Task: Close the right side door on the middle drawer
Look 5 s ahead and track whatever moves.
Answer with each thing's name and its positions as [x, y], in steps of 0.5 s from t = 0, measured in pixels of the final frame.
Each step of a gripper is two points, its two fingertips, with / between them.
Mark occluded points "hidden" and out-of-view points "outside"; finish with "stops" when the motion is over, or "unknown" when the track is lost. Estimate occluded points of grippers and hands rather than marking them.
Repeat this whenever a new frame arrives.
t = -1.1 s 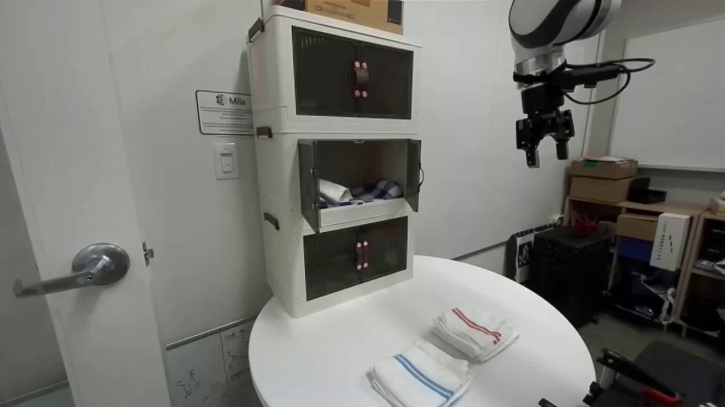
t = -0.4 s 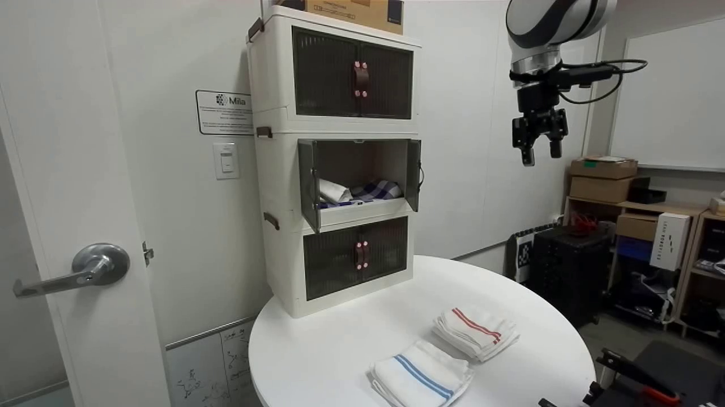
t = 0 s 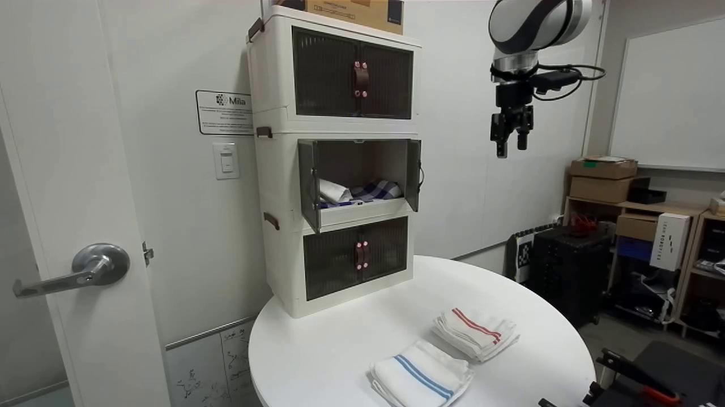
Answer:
dark translucent cabinet door: [412, 174] [412, 174] [412, 174] [409, 174] [397, 173] [392, 173] stops
gripper: [522, 149]/[503, 158] [482, 148]/[472, 158] [448, 152]/[447, 163] [420, 161]/[419, 172] [409, 158]/[398, 168] [410, 165]/[391, 171] [403, 163]/[381, 166] [403, 159]/[381, 163] [403, 158]/[381, 163] [403, 157]/[381, 163] [406, 162]/[384, 168]

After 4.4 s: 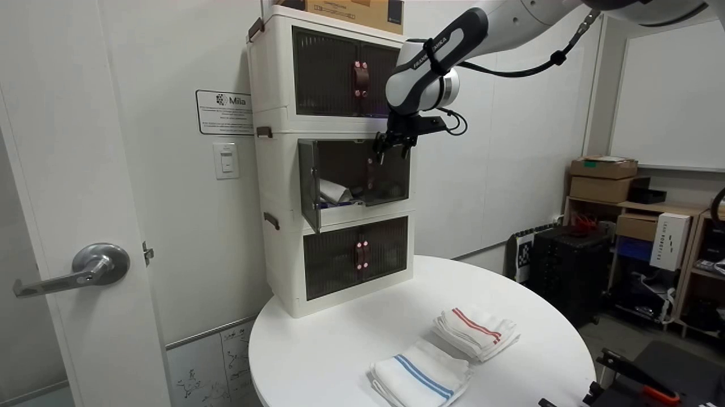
gripper: [402, 157]/[381, 163] [403, 158]/[381, 164] [412, 180]/[391, 187] [412, 170]/[390, 176] [401, 166]/[379, 171] [393, 166]/[371, 171] [399, 165]/[378, 171] [446, 177]/[425, 183] [497, 183]/[474, 189] [542, 177]/[528, 180] [572, 171]/[569, 174]

